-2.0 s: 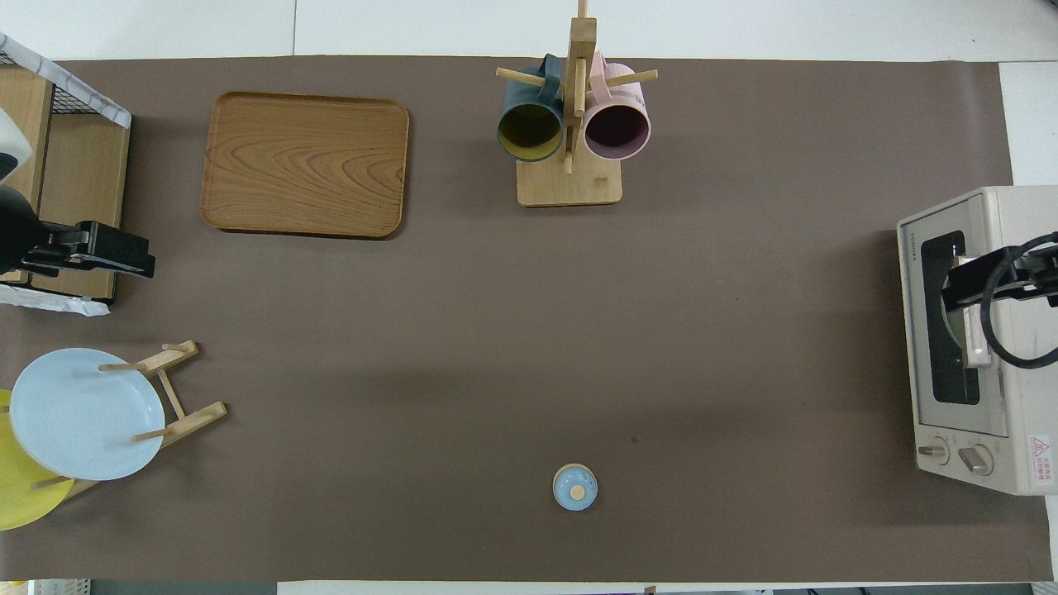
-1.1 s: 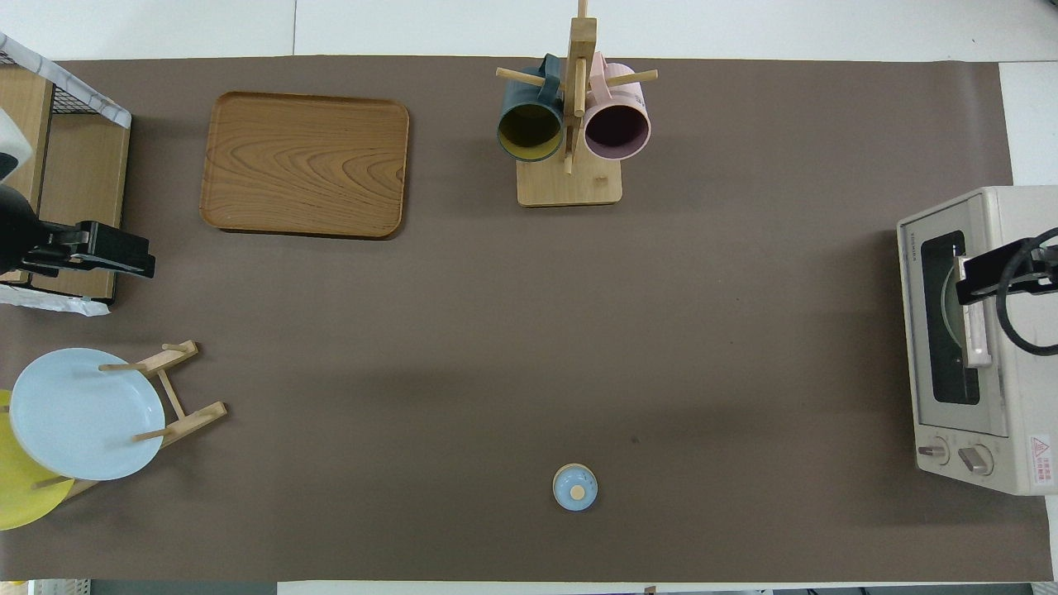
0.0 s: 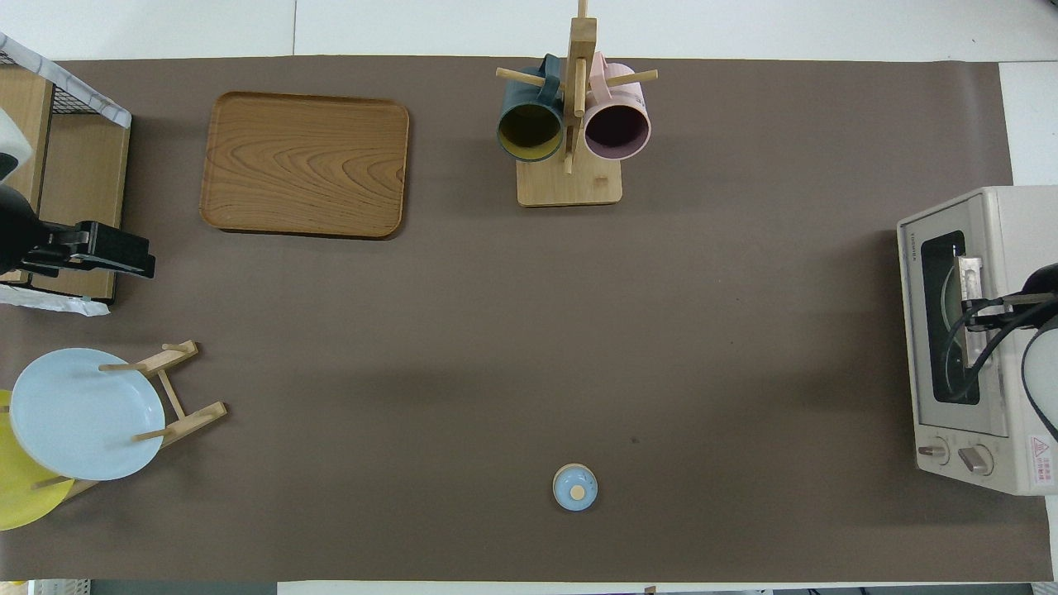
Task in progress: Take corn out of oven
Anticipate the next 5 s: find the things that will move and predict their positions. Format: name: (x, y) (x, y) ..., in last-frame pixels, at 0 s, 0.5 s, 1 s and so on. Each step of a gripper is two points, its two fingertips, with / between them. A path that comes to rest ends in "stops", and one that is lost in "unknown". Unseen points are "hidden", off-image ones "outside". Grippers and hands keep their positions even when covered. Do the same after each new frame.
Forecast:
toaster oven door: (954, 319) (954, 319) (954, 319) (954, 319) (943, 319) (923, 319) (909, 319) (895, 319) (871, 321) (862, 323) (858, 324)
robot's right gripper: (973, 322)/(972, 322) (976, 326)/(975, 326) (976, 326)/(975, 326) (972, 326)/(972, 326) (925, 326)/(924, 326) (903, 326)/(902, 326) (880, 327)/(879, 327) (842, 326)/(841, 326) (816, 322)/(815, 322) (798, 323)/(797, 323) (791, 322)/(791, 322)

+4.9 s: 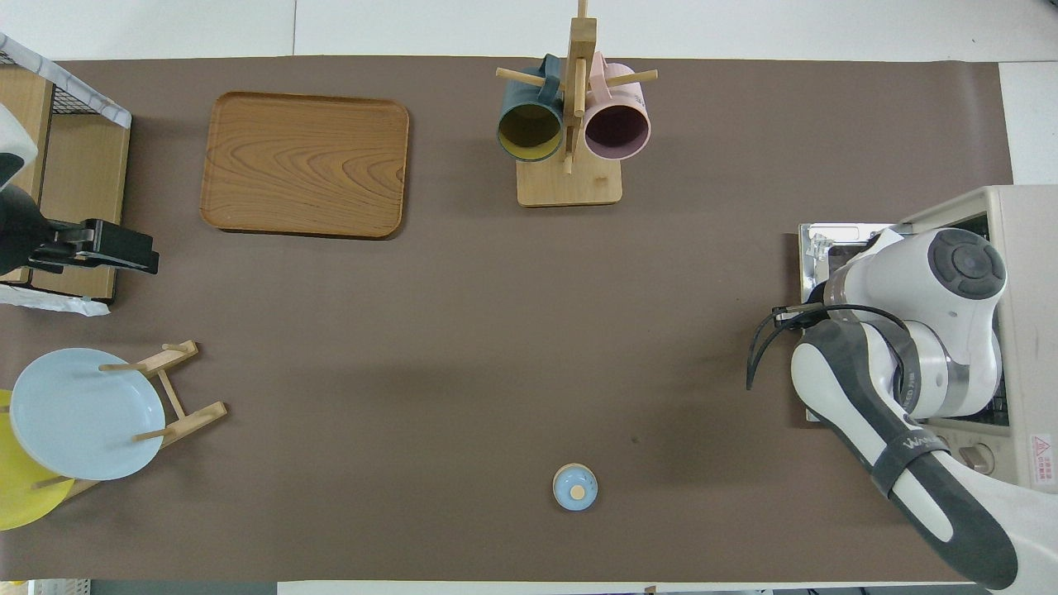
light green plate: hidden hidden hidden (941, 302) (941, 302) (941, 302) (942, 302) (931, 308) (894, 311) hidden (674, 332)
yellow corn cob: hidden hidden hidden (939, 301) (939, 301) (939, 301) (937, 300) hidden hidden hidden (686, 334)
robot's right gripper: (791, 323)/(790, 323) (790, 319)/(789, 319) (788, 301)/(788, 301) (870, 309)/(833, 308) (889, 323)/(860, 322) (896, 327)/(868, 328) (891, 333)/(872, 335) (881, 330)/(876, 331) (839, 330)/(837, 330) (748, 343)/(746, 343) (641, 347)/(639, 347)

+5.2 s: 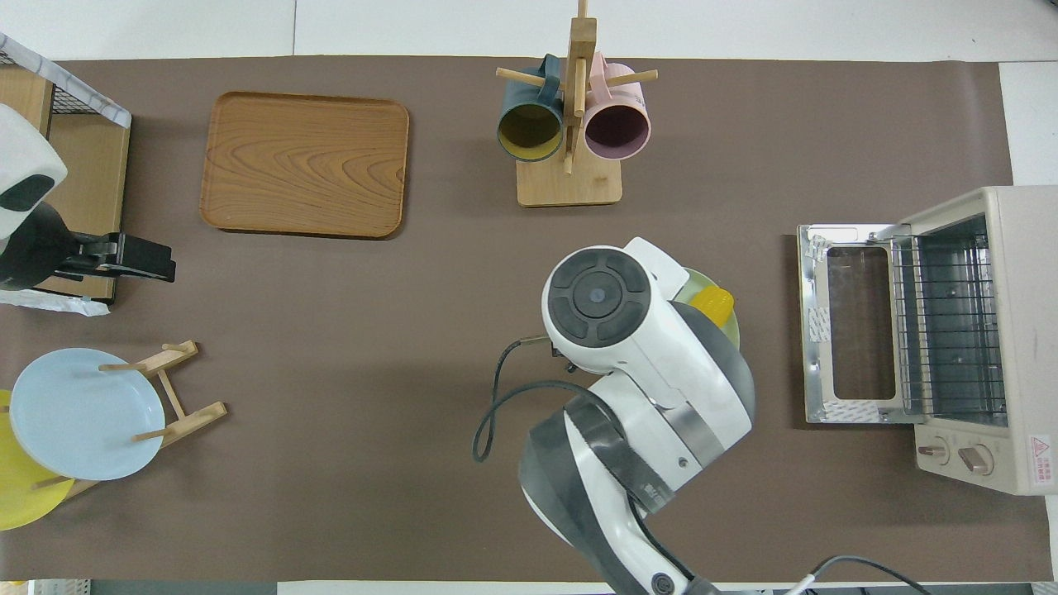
light green plate: (674, 332) (574, 336) (559, 344) stops
yellow corn cob: (686, 334) (587, 338) (569, 346) stops
robot's left gripper: (164, 268)/(77, 268) (171, 271)/(85, 271) (175, 270)/(90, 270) (182, 269)/(99, 269) (199, 263)/(119, 263) (297, 270)/(223, 260) (419, 294)/(351, 274) (505, 329)/(444, 303) (565, 352)/(509, 326) (573, 355)/(521, 327) (578, 372)/(531, 338)
robot's right gripper: (612, 346)/(610, 346) (515, 337)/(513, 337) (498, 355)/(497, 355) (506, 344)/(475, 346) (558, 317)/(524, 319) (698, 352)/(666, 354) (771, 360)/(768, 360) (766, 369)/(765, 369) (773, 376)/(772, 376) (792, 376)/(792, 376) (795, 378)/(795, 378)

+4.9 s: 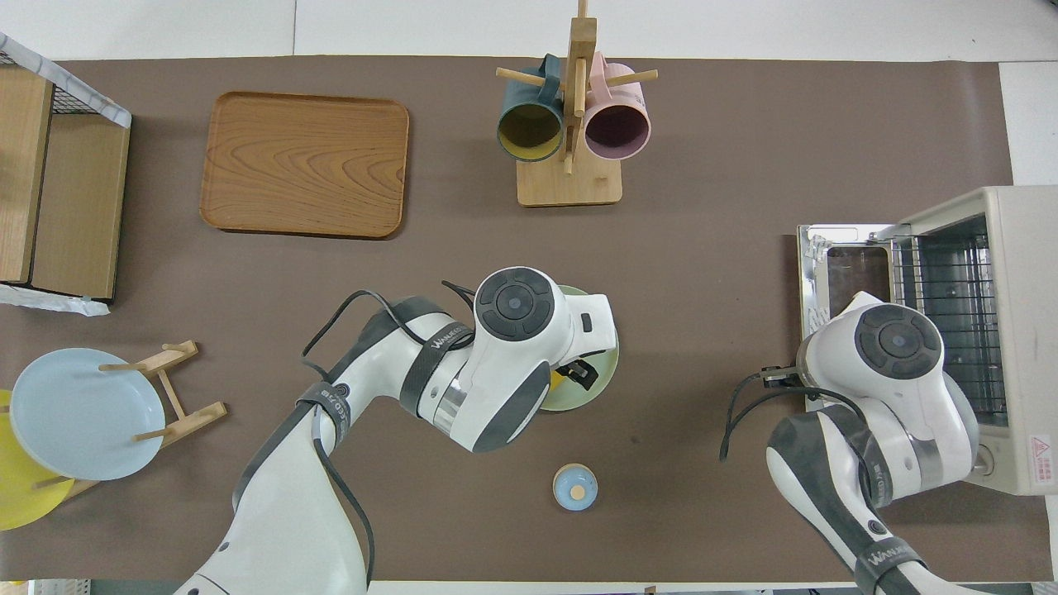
toaster oven door: (858, 324) (858, 324) (866, 322) (903, 320) (939, 319) (954, 319) stops
yellow corn cob: (564, 350) (564, 350) (564, 350) (560, 335) (490, 304) (402, 264) (361, 209) (346, 170) (333, 160) (328, 151) (334, 146)
robot's left gripper: (574, 368)/(527, 334) (586, 376)/(540, 341) (575, 367)/(547, 347) (564, 357)/(535, 340) (493, 315)/(457, 302) (392, 256)/(355, 252) (367, 207)/(332, 207) (367, 173)/(335, 174) (346, 162)/(314, 164) (338, 157)/(306, 160) (352, 148)/(321, 151)
robot's right gripper: (795, 378)/(794, 379) (796, 378)/(796, 378) (813, 371)/(813, 371) (886, 361)/(886, 361) (993, 352)/(992, 352) (994, 349)/(993, 349) (999, 332)/(995, 333) (1017, 326)/(979, 334) (1053, 310)/(965, 325) (1049, 305)/(959, 321) (1047, 302)/(955, 314)

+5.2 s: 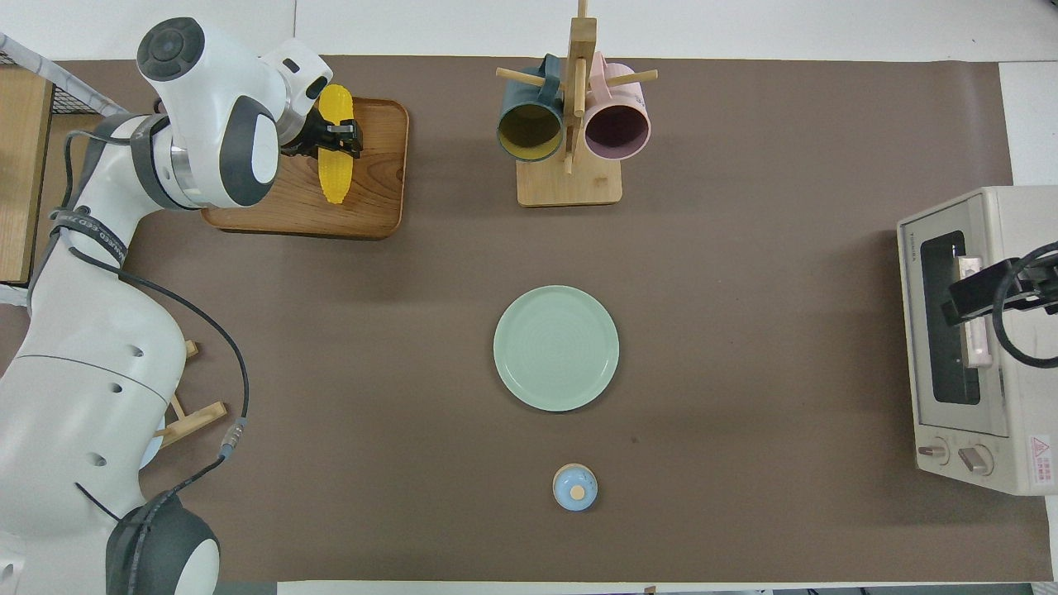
robot's left gripper: (352, 148)/(321, 151) (353, 147)/(311, 149) (347, 138)/(291, 143) (293, 130)/(229, 137) (234, 151)/(160, 160) (175, 194)/(88, 204) (149, 297)/(58, 308) (165, 292)/(75, 301) (158, 292)/(67, 299) (156, 288)/(65, 293) (154, 284)/(63, 289)
robot's right gripper: (1045, 303)/(953, 315) outside/(973, 307) (1053, 297)/(962, 305) (1026, 294)/(939, 297) stops

